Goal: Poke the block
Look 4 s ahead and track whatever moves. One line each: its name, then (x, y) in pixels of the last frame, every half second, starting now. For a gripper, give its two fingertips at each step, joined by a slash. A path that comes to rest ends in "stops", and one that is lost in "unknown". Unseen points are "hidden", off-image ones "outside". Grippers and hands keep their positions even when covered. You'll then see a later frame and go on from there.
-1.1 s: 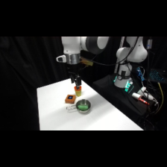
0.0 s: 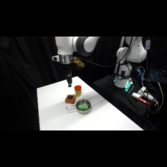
black robot gripper: (70, 87)/(67, 81) (66, 85)/(66, 82) (67, 85)/(66, 84) (67, 90)/(67, 89) (69, 94)/(69, 93) (70, 98)/(70, 97) (71, 99)/(70, 98) (70, 94)/(69, 93) (69, 88)/(68, 87)

